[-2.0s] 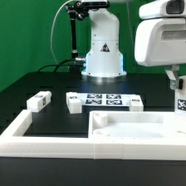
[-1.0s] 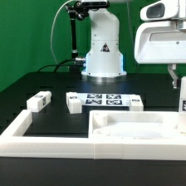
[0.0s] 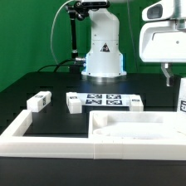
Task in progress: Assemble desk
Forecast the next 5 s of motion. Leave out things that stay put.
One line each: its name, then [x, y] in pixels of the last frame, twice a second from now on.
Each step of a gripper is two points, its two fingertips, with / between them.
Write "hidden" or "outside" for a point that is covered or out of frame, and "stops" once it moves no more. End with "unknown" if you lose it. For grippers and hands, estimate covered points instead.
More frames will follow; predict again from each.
gripper: [177, 85]/outside [173, 86]/outside [174, 90]/outside [181, 90]/outside [183, 90]/outside [182, 90]/outside [183, 89]/outside [178, 88]/outside [176, 90]/outside [177, 93]/outside [184, 93]/outside

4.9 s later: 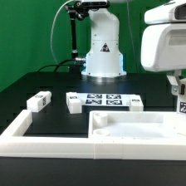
gripper: [181, 93]/outside outside [183, 93]/outside [184, 92]/outside [177, 90]/outside [175, 91]/outside [178, 91]/outside [184, 91]/outside [184, 90]/outside [183, 90]/outside [178, 89]/outside

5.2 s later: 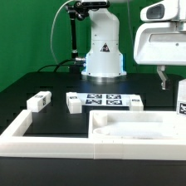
white desk leg: [184, 108] [184, 108] [184, 108] [184, 108] [184, 108] [184, 108] [183, 108] [179, 108] [180, 107] [181, 106] [182, 105]
white desk top: [138, 127] [138, 127] [138, 127] [138, 127] [138, 127] [138, 126] [135, 124] [133, 125] stops
gripper: [174, 89]/outside [171, 90]/outside [176, 92]/outside [182, 91]/outside [184, 91]/outside [184, 90]/outside [181, 90]/outside [171, 89]/outside [165, 68]/outside [162, 70]/outside [146, 77]/[176, 77]

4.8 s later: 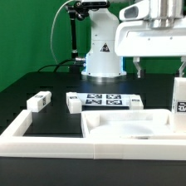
white desk leg: [136, 104] [136, 104] [136, 104] [136, 104] [136, 104] [136, 104] [136, 104] [136, 104] [136, 104] [135, 97] [133, 90]
gripper: [147, 76]/[177, 76] [139, 82]/[169, 83] [124, 97]/[151, 99] [116, 97]/[143, 98] [119, 96]/[145, 97] [121, 96]/[147, 98] [125, 97]/[151, 98] [125, 99]/[151, 100] [124, 105]/[149, 106] [131, 106]/[142, 106] [128, 90]/[139, 90]

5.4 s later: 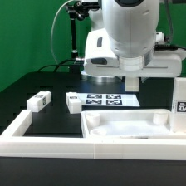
white desk leg: [132, 84] [132, 80] [132, 78] [127, 78] [115, 85] [95, 92] [96, 94] [101, 96] [101, 100] [102, 105] [101, 105]
gripper: [126, 80]/[138, 80] [125, 74]/[138, 74] [126, 73]/[140, 72] [121, 65]/[136, 64] [109, 71]/[124, 70] [85, 76]/[101, 77] [90, 78]/[107, 78] [93, 79]/[110, 80] [94, 83]/[110, 84] [95, 89]/[111, 89] [95, 88]/[111, 90]

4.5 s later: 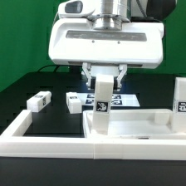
white desk leg: [102, 105] [101, 105] [102, 105] [102, 105] [102, 105] [102, 105] [101, 105] [100, 105] [99, 105] [98, 105] [97, 104]
gripper: [95, 89]/[111, 89] [95, 88]/[111, 90] [83, 86]/[119, 89] [76, 74]/[114, 76] [80, 79]/[117, 80] [81, 89]/[117, 87] [84, 90]/[115, 89] [91, 89]/[107, 88] [91, 88]/[105, 89] [92, 87]/[100, 90] [91, 86]/[103, 91]

